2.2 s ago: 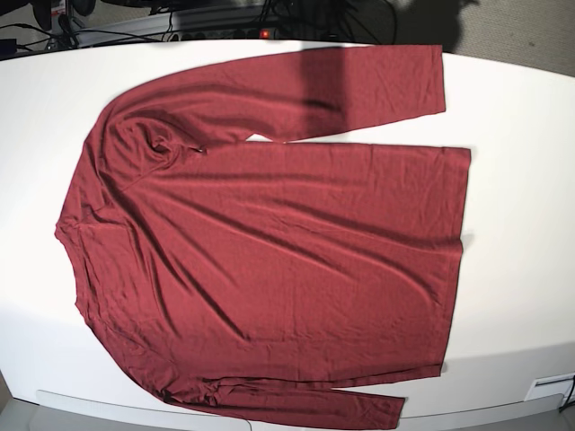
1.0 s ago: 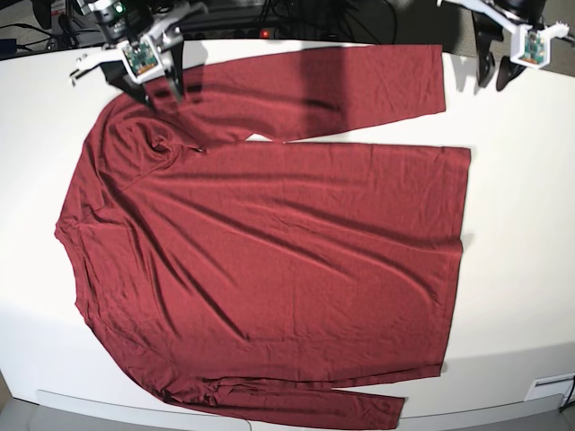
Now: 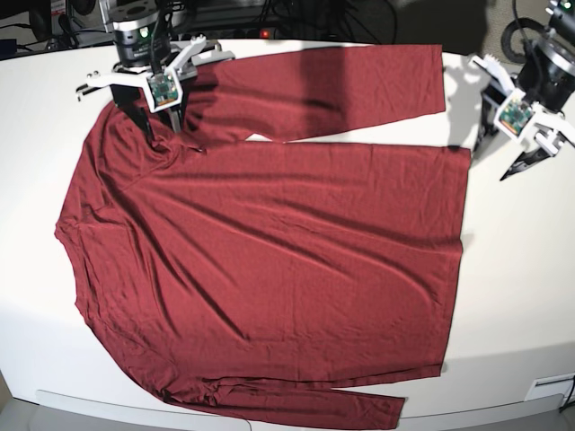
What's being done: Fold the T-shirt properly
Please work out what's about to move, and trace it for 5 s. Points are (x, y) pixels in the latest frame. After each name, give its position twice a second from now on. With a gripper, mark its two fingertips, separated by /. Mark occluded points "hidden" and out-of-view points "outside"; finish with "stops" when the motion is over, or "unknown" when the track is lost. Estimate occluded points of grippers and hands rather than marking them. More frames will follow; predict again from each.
robot's left gripper: (498, 172)/(475, 150) (477, 165)/(449, 122) (458, 169)/(440, 131) (453, 172)/(441, 136) (463, 162)/(450, 127) (445, 147)/(439, 132) (441, 135)/(441, 134) (445, 145)/(439, 131) (440, 173)/(429, 159) (467, 190)/(451, 187) (469, 161)/(452, 160)
robot's right gripper: (185, 122)/(163, 132) (180, 126)/(159, 136) (180, 133)/(159, 143) (180, 133)/(159, 143) (180, 132)/(159, 143) (180, 132)/(159, 143) (180, 133)/(159, 143) (180, 132)/(159, 143) (179, 131)/(158, 141) (176, 128)/(155, 138) (178, 124)/(157, 133)

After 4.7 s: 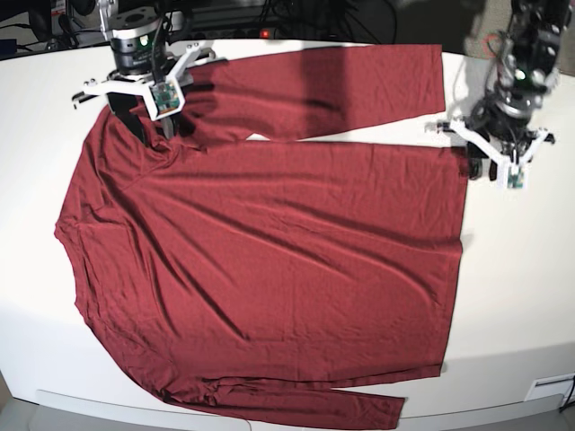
robot's left gripper: (484, 179)/(467, 177) (465, 158)/(448, 156) (467, 153)/(447, 151) (473, 164)/(440, 160) (458, 157)/(428, 157) (451, 159)/(420, 157) (454, 181)/(421, 178) (449, 163)/(417, 165) (451, 163)/(444, 163) (457, 166)/(456, 166) (457, 166)/(455, 166)
robot's right gripper: (176, 129)/(155, 139) (177, 123)/(156, 132) (177, 123)/(156, 132) (175, 119)/(154, 128) (175, 119)/(154, 128) (174, 118)/(153, 127) (174, 118)/(153, 127) (174, 118)/(153, 127) (174, 118)/(153, 127) (172, 134)/(152, 143) (214, 144)/(180, 150)

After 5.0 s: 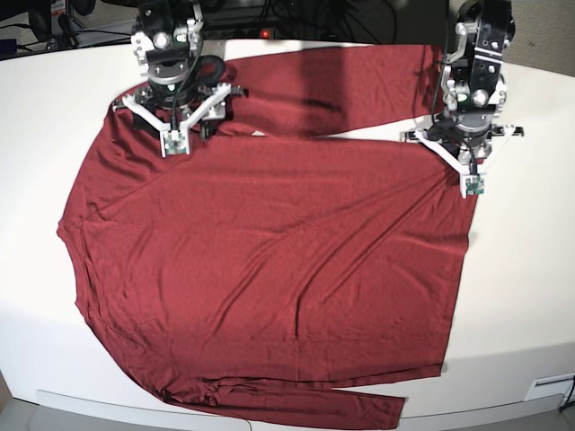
red long-sleeved T-shirt: (270, 238) (270, 238) (270, 238) (270, 238) (270, 239) (268, 244) (260, 257) (258, 259) (258, 267) stops
robot's left gripper: (457, 166)/(455, 166) (457, 166)/(455, 166) (457, 166)/(455, 166) (457, 166)/(456, 166) (461, 171)/(460, 171) (463, 190)/(461, 190) (454, 225)/(453, 225) (453, 236)/(452, 236) (453, 245)/(452, 245) (451, 253)/(450, 254) (436, 266)/(435, 266)
robot's right gripper: (214, 146)/(179, 152) (212, 167)/(177, 171) (224, 156)/(191, 157) (210, 155)/(208, 156) (199, 160)/(197, 160) (191, 176)/(188, 176) (170, 211)/(168, 212) (180, 208)/(178, 208) (179, 240)/(176, 240) (183, 254)/(180, 254) (190, 257)/(188, 257)

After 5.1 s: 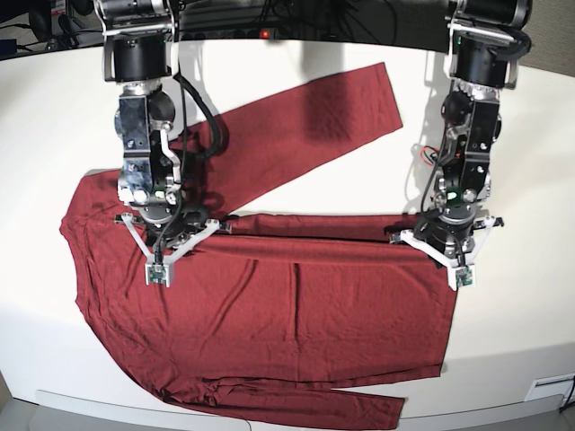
robot's left gripper: (437, 265)/(436, 266) (438, 268)/(437, 269) (440, 279)/(439, 279) (455, 304)/(436, 307) (445, 292)/(425, 293) (429, 208)/(408, 205) (400, 150)/(378, 135) (395, 127)/(379, 110) (351, 92)/(332, 73) (349, 82)/(332, 64) (382, 92)/(367, 74)
robot's right gripper: (190, 259)/(188, 259) (196, 280)/(176, 279) (196, 282)/(170, 281) (202, 265)/(176, 266) (208, 233)/(181, 239) (135, 155)/(120, 181) (112, 163)/(98, 198) stops

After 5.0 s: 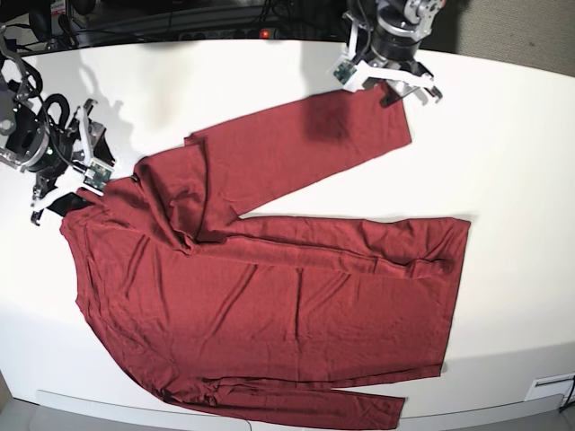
red long-sleeved T-shirt: (260, 275) (260, 276) (260, 276) (261, 277) (261, 277) (261, 277) (261, 277) (261, 277) (261, 278) (262, 285) (262, 298)
robot's left gripper: (383, 92)/(368, 74) (375, 102)/(361, 84) (376, 96)/(370, 87) (380, 91)/(380, 91) (383, 92)/(382, 92) (383, 92)/(383, 92) (383, 92)/(383, 92) (384, 92)/(383, 92) (393, 101)/(393, 100) (398, 155)/(398, 155) (402, 224)/(402, 224)
robot's right gripper: (113, 161)/(99, 196) (115, 160)/(100, 195) (115, 160)/(100, 195) (117, 159)/(103, 195) (146, 119)/(140, 155) (147, 145)/(142, 178) (145, 149)/(143, 171) (149, 157)/(149, 158) (140, 167)/(140, 167) (146, 197)/(146, 198) (157, 260)/(157, 260)

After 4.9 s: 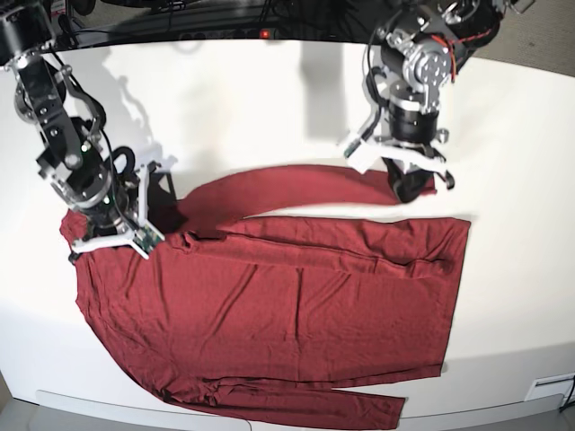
red long-sleeved T-shirt: (262, 296) (262, 304) stops
robot's left gripper: (403, 203)/(402, 203) (401, 265)/(401, 265) (392, 289)/(392, 289) (406, 293)/(406, 292) (418, 300)/(417, 299) (417, 310)/(417, 310) (411, 310)/(411, 309) (410, 310)/(410, 309) (421, 305)/(421, 305) (392, 310)/(392, 310) (402, 329)/(401, 329)
robot's right gripper: (150, 243)/(150, 244) (164, 290)/(164, 290) (161, 304)/(161, 305) (173, 312)/(173, 313) (171, 317)/(170, 317) (176, 331)/(175, 331) (171, 332)/(171, 333) (183, 330)/(164, 343) (178, 325)/(159, 338) (181, 325)/(162, 337) (188, 309)/(168, 320)

